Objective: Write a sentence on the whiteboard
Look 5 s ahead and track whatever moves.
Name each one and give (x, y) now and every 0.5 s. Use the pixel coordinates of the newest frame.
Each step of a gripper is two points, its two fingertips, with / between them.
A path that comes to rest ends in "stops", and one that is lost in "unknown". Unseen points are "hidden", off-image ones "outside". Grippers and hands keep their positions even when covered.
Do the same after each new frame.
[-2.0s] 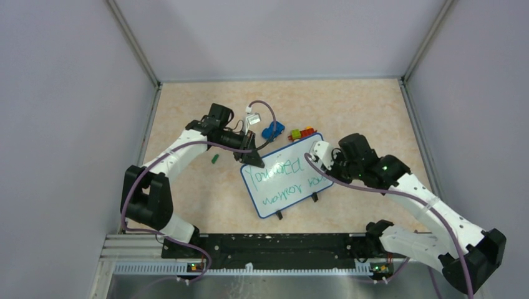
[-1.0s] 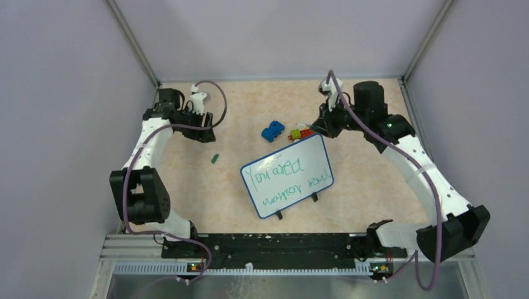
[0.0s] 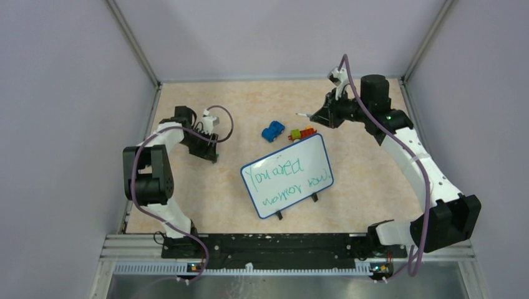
white marker pen: (313, 116) (314, 116) (314, 116) (313, 118) (312, 135) (313, 143) (311, 147) (310, 147) hidden hidden hidden
green marker cap: (215, 159) (217, 138) (219, 118) (252, 112) (278, 138) (282, 145) (284, 148) (285, 149) hidden hidden hidden
robot's left gripper: (208, 158)/(217, 161) (215, 160)/(220, 162) (219, 150)/(219, 150) (250, 115)/(250, 115) (275, 143)/(275, 143) (281, 149)/(281, 149) (281, 149)/(281, 149) (282, 151)/(282, 151) (284, 152)/(284, 152) (286, 152)/(286, 152) (291, 146)/(292, 155)
robot's right gripper: (312, 117)/(313, 116) (312, 117)/(313, 116) (313, 117)/(314, 116) (314, 118)/(314, 117) (312, 136)/(312, 135) (310, 145)/(311, 144) (308, 148)/(308, 147) (307, 148)/(307, 148) (305, 151)/(305, 150) stops

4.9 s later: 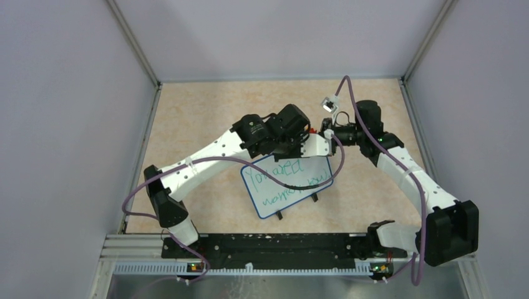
white marker pen: hidden (305, 143) (303, 147) (301, 147) (301, 148) (301, 149) (299, 150) (297, 150) (291, 141) (252, 110) (202, 124)
green marker cap: hidden (288, 145) (288, 149) (285, 149) (285, 149) (286, 152) hidden hidden hidden hidden (191, 141)
robot's left gripper: (289, 148)/(289, 154) (272, 116)/(277, 133) (273, 138)/(274, 152) (281, 145)/(281, 153) (286, 153)/(286, 153) (286, 157)/(286, 157) (295, 148)/(294, 156) (291, 153)/(291, 160) (290, 152)/(290, 152) (249, 116)/(249, 116) (199, 135)/(199, 135)
robot's right gripper: (301, 151)/(301, 151) (303, 144)/(303, 144) (303, 149)/(303, 148) (299, 148)/(299, 147) (298, 148)/(298, 148) (297, 152)/(297, 151) (292, 155)/(292, 154) (292, 155)/(293, 155) (294, 151)/(295, 149) (312, 129)/(319, 121) (333, 128)/(343, 122)

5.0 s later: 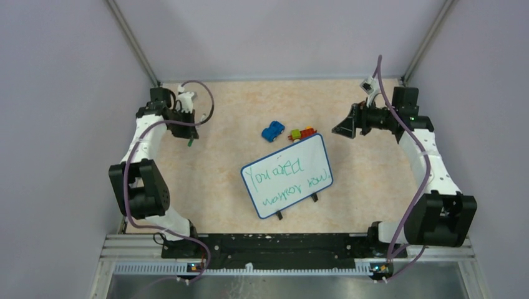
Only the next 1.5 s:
white marker pen: (198, 126) (199, 156) (202, 161) (204, 166)
green marker cap: (191, 141) (191, 170) (194, 174) (197, 178)
robot's left gripper: (198, 137)/(198, 137) (197, 167)/(197, 167) (196, 172)/(200, 173) (190, 161)/(208, 164)
robot's right gripper: (333, 129)/(343, 123) (337, 142)/(350, 136) stops

